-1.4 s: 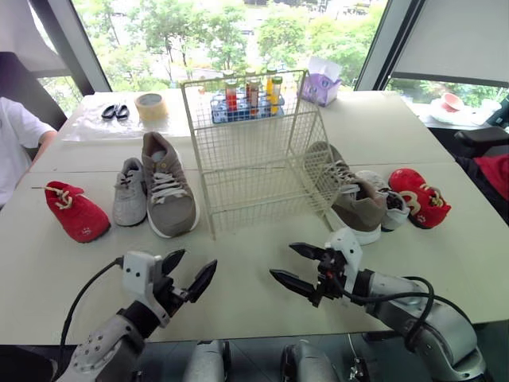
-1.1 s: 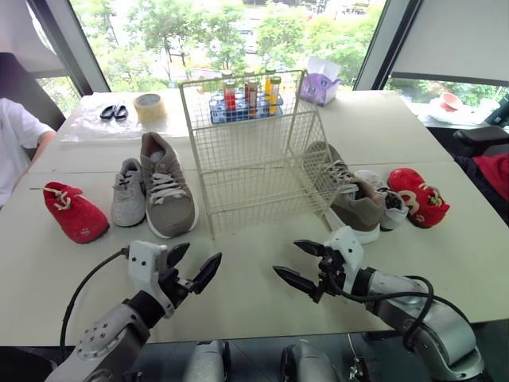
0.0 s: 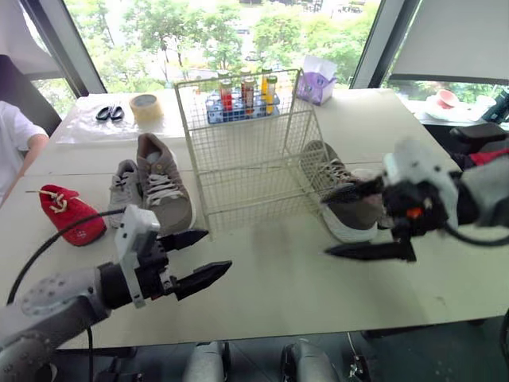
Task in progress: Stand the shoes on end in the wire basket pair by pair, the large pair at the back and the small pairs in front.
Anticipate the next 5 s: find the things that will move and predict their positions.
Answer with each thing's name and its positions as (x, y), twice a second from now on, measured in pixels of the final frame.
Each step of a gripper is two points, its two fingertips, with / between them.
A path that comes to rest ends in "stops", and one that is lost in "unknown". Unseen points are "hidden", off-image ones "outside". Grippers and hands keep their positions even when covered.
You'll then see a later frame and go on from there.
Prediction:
large grey-brown sneaker: (342, 192) (339, 192) (336, 191) (334, 191) (334, 191) (334, 191) (336, 191) (338, 192) (336, 191) (362, 149) (410, 4)
large grey-brown sneaker: (167, 186) (163, 187) (158, 187) stops
small white shoe: (381, 200) (377, 198) (374, 197) (371, 196) (371, 196) (371, 196) (372, 196) (374, 196) (371, 195) (373, 189) (368, 187)
small white shoe: (129, 193) (125, 194) (121, 196) (118, 197) (118, 197) (118, 197) (119, 197) (122, 196) (122, 196) (122, 196) (115, 197)
left gripper: (208, 232)/(232, 262) (212, 237)/(234, 268) (215, 243)/(236, 275) (218, 249)/(238, 281) (223, 250)/(241, 283) (226, 249)/(243, 280) (235, 246)/(253, 277) (247, 242)/(267, 274) (247, 237)/(269, 267) (240, 215)/(257, 240) (181, 21)/(196, 22)
right gripper: (321, 201)/(324, 251) (309, 203)/(311, 237) (297, 206)/(298, 224) (289, 210)/(288, 215) (293, 209)/(292, 216) (299, 171)/(295, 198) (329, 166)/(316, 193) (367, 188)/(341, 200) (362, 191)/(342, 198) (382, 159)/(368, 172) (445, 0)/(429, 8)

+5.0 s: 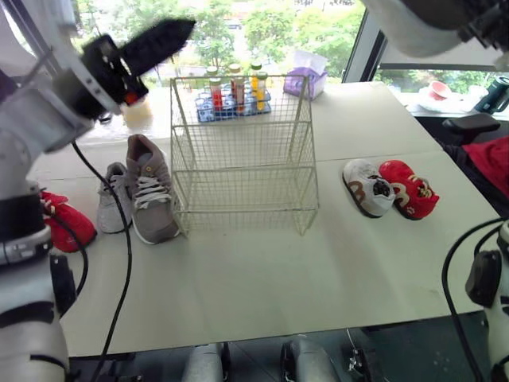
large grey-brown sneaker: (410, 4) (348, 13) (287, 22) (228, 21) (171, 4) (227, 20) (231, 24) (285, 10) (293, 31) (279, 66) (276, 88)
left gripper: (181, 21)/(196, 22) (177, 17)/(191, 14) (173, 14)/(187, 5) (162, 9)/(170, 0) (139, 0)/(135, 0) (181, 16)/(183, 6) (185, 20)/(187, 12) (191, 78)/(215, 76) (196, 132)/(229, 136) (201, 162)/(232, 172) (207, 164)/(235, 174)
right gripper: (445, 0)/(429, 8) (409, 0)/(393, 5) (372, 0)/(356, 2) (347, 0)/(332, 0) (338, 0)/(326, 0) (322, 0)/(310, 0) (322, 0)/(310, 0) (345, 0)/(333, 0) (326, 16)/(313, 26) (311, 27)/(295, 52) (344, 16)/(326, 51)

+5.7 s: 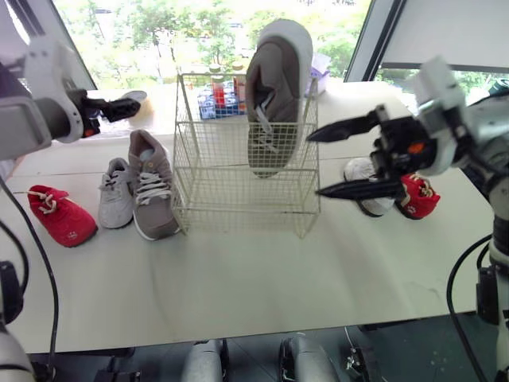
large grey-brown sneaker: (278, 97) (280, 96) (283, 96) (284, 96) (286, 95) (286, 95) (288, 99) stops
large grey-brown sneaker: (155, 188) (155, 188) (155, 185) (146, 169) (127, 79) (195, 26) (218, 46) (215, 80) (212, 94) stops
left gripper: (135, 100)/(141, 106) (150, 132)/(154, 131) (147, 152)/(153, 147) (136, 145)/(145, 139) (98, 55)/(110, 49) (172, 9)/(185, 8) (182, 0)/(196, 0) (170, 43)/(197, 48) (167, 101)/(199, 112) (199, 163)/(222, 176) (249, 203)/(275, 221)
right gripper: (305, 138)/(315, 193) (294, 169)/(295, 222) (310, 181)/(313, 239) (310, 177)/(312, 232) (328, 155)/(322, 202) (346, 131)/(337, 172) (349, 128)/(337, 168) (339, 133)/(328, 172) (365, 135)/(352, 165) (419, 159)/(394, 170) (415, 199)/(384, 204)

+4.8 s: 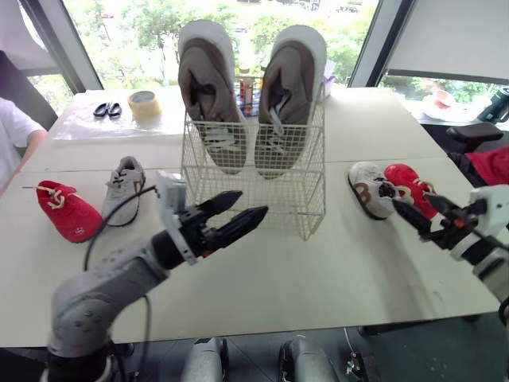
small white shoe: (373, 189) (374, 190) hidden hidden hidden (286, 20) (278, 31) hidden hidden hidden hidden
left gripper: (243, 193)/(268, 208) (258, 219)/(286, 241) (229, 165)/(254, 181) (188, 90)/(210, 99) (147, 15)/(166, 16) (176, 5)/(185, 0) (197, 18)/(202, 8) (190, 14)/(196, 8) (183, 6)/(191, 6) (202, 38)/(214, 36) (221, 69)/(236, 67)
right gripper: (424, 195)/(392, 201) (401, 204)/(372, 210) (380, 151)/(355, 155) (359, 82)/(338, 85) (338, 14)/(321, 14) (315, 13)/(297, 39) (299, 25)/(279, 70) (311, 16)/(294, 50) (336, 0)/(323, 11) (348, 0)/(335, 7) (359, 0)/(347, 3)

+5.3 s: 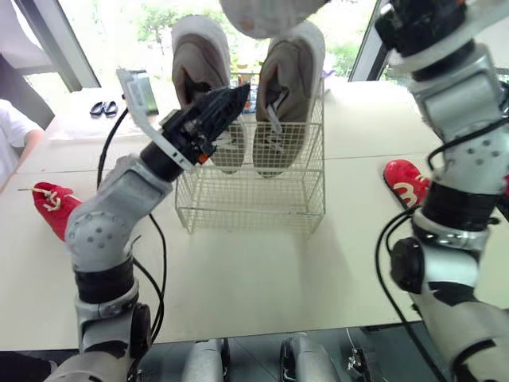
large grey-brown sneaker: (208, 94) (206, 93) (205, 93) (204, 92) (204, 92) (204, 92) (204, 92) (209, 93) (220, 94) stops
small white shoe: (282, 2) (283, 58) (285, 114) (286, 159) (287, 159) (287, 159) (288, 159) (291, 160) (298, 162) stops
small white shoe: (122, 193) (120, 193) (118, 193) (116, 193) (116, 193) (116, 193) (115, 192) (124, 149) (143, 60) (168, 90) (193, 121)
left gripper: (232, 88)/(250, 85) (227, 122)/(245, 124) (221, 157)/(241, 164) (210, 183)/(229, 193) (175, 179)/(190, 183) (141, 175)/(151, 174) (117, 173)/(125, 169) (106, 125)/(118, 122) (91, 20)/(111, 17) (128, 59)/(146, 58) (165, 97)/(181, 98)
right gripper: (366, 0)/(354, 0) (347, 39)/(336, 52) (328, 78)/(318, 104) (311, 114)/(303, 151) (301, 136)/(297, 178) (291, 157)/(291, 205) (289, 167)/(288, 216) (306, 156)/(304, 195) (332, 146)/(333, 165) (326, 155)/(326, 176) (320, 165)/(319, 188)

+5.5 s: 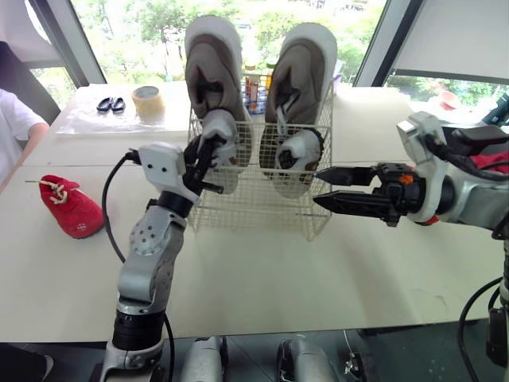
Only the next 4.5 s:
large grey-brown sneaker: (220, 94) (220, 94) (219, 95) (217, 97) (217, 97) (212, 98) (204, 97) stops
small red shoe: (419, 195) (419, 195) (419, 195) (419, 195) (419, 195) (413, 189) hidden hidden (278, 48) (269, 64)
left gripper: (201, 136)/(216, 138) (195, 183)/(215, 192) (250, 218)/(275, 246) (267, 227)/(296, 253) (268, 231)/(297, 259) (260, 242)/(287, 272) (176, 107)/(194, 113) (171, 59)/(185, 57) (191, 48)/(204, 45) (208, 67)/(223, 61)
right gripper: (314, 175)/(313, 199) (346, 168)/(339, 186) (443, 145)/(425, 148) (463, 200)/(425, 201) (451, 202)/(419, 201) (430, 195)/(404, 198) outside outside (309, 37)/(289, 91) (306, 44)/(286, 105)

